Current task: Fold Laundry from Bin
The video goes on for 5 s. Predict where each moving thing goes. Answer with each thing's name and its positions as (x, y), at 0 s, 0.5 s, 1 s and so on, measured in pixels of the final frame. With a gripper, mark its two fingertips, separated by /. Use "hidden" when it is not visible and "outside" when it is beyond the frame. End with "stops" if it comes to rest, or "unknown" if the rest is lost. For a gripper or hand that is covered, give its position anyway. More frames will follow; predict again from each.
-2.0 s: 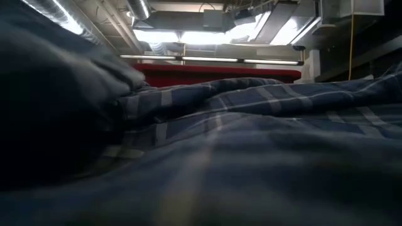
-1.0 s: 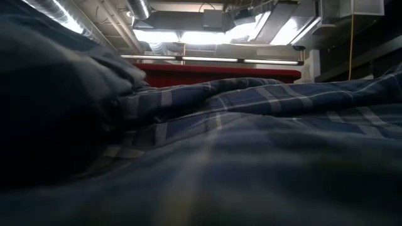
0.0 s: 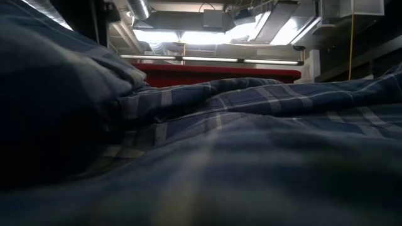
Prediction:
blue plaid shirt: (192, 138) (192, 138) (192, 138) (192, 138) (190, 137) (190, 136) (190, 136) (190, 136) (190, 136) (191, 133) (196, 125)
left gripper: (85, 85)/(104, 85) (81, 89)/(102, 89) (79, 89)/(98, 89) (79, 84)/(91, 84) (63, 53)/(70, 53) (66, 47)/(73, 45) (64, 45)/(72, 43) (65, 47)/(73, 45) (65, 47)/(73, 45) (65, 47)/(73, 45) outside

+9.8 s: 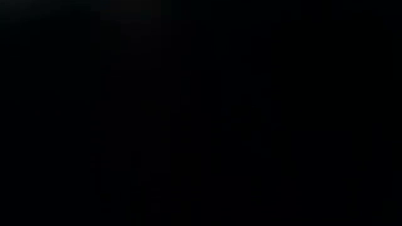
blue plaid shirt: (201, 113) (201, 113) (201, 113) (204, 130) (206, 144) (205, 143) (205, 142) (204, 142) (203, 142) (202, 137) (195, 121)

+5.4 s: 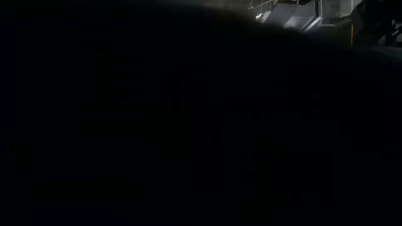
blue plaid shirt: (195, 121) (196, 117) (200, 124) (208, 139) (206, 141) (207, 145) (207, 147) (207, 147) (205, 148) (200, 150) (196, 151)
right gripper: (371, 78)/(391, 82) (380, 78)/(389, 80) (383, 77)/(391, 78) outside outside outside outside outside outside outside outside

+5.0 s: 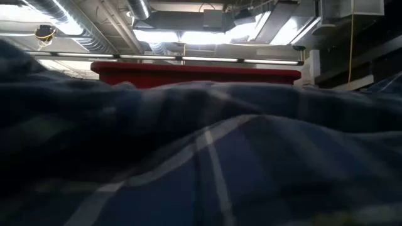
blue plaid shirt: (196, 151) (199, 147) (200, 146) (200, 146) (200, 142) (202, 138) (208, 127) (207, 125) stops

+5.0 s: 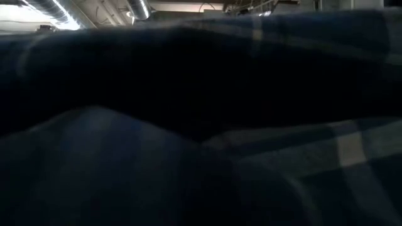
blue plaid shirt: (205, 122) (205, 122) (205, 122) (205, 122) (204, 122) (203, 126) (198, 123) (195, 120) stops

